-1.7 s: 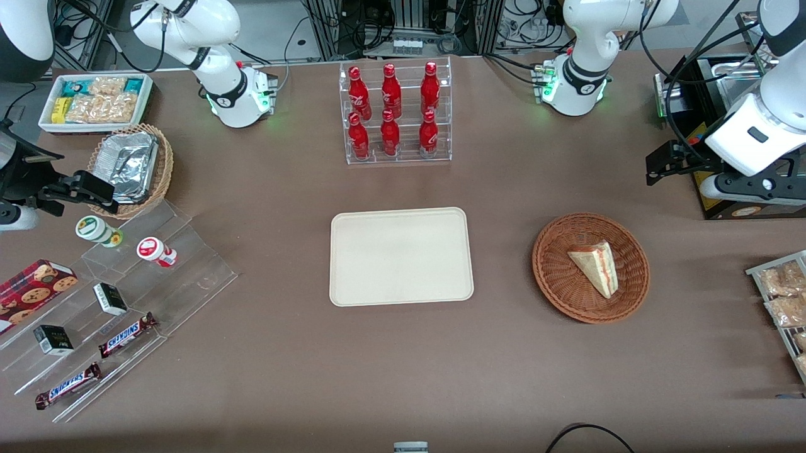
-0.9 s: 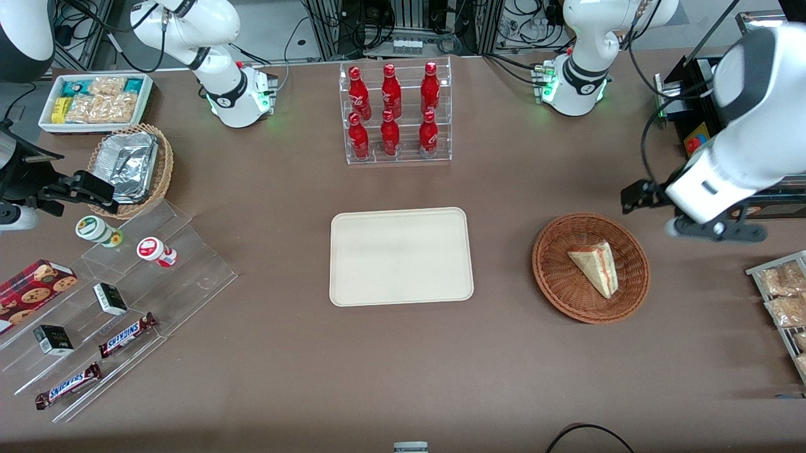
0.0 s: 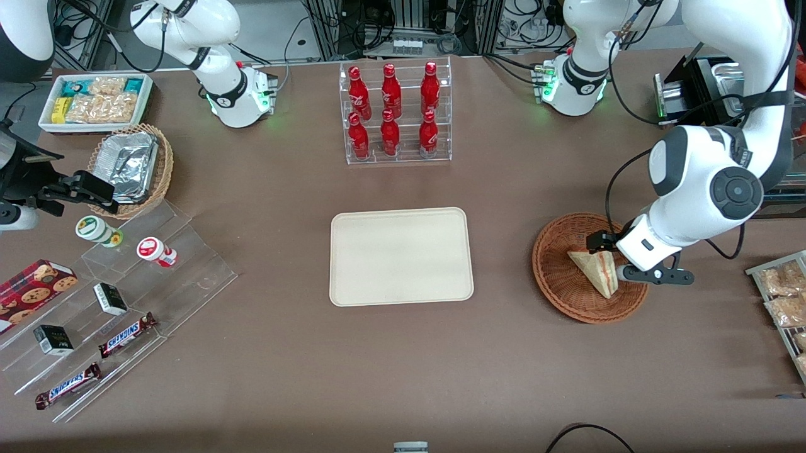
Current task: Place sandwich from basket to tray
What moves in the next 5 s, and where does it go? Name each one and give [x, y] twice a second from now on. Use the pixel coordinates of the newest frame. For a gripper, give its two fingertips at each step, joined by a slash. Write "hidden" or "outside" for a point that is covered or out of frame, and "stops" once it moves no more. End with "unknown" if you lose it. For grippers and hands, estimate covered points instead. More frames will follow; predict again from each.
triangular sandwich: [596, 267] [596, 267] [596, 267] [596, 267] [596, 267] [596, 267] [597, 266] [599, 266] [547, 266] [485, 266] [434, 263]
gripper: [592, 250]/[631, 254] [592, 249]/[629, 246] [595, 258]/[624, 241] [594, 262]/[619, 241] [592, 264]/[616, 243] [590, 268]/[613, 247] [592, 264]/[604, 252] [598, 257]/[604, 252] [551, 252]/[558, 249] [487, 255]/[494, 254] [434, 251]/[441, 251]

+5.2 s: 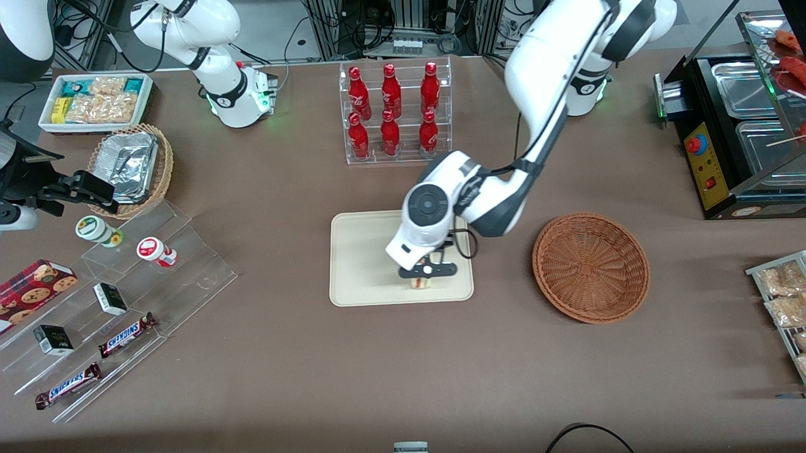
triangular sandwich: [419, 262] [403, 258] stops
gripper: [420, 249]/[427, 249] [401, 247]/[408, 246] [401, 243]/[407, 242] [399, 243]/[405, 242] [386, 248]/[414, 242] [378, 244]/[414, 238] [394, 239]/[433, 236] [447, 256]/[487, 254] [525, 257]/[569, 259] [591, 242]/[636, 249] [622, 214]/[670, 222]

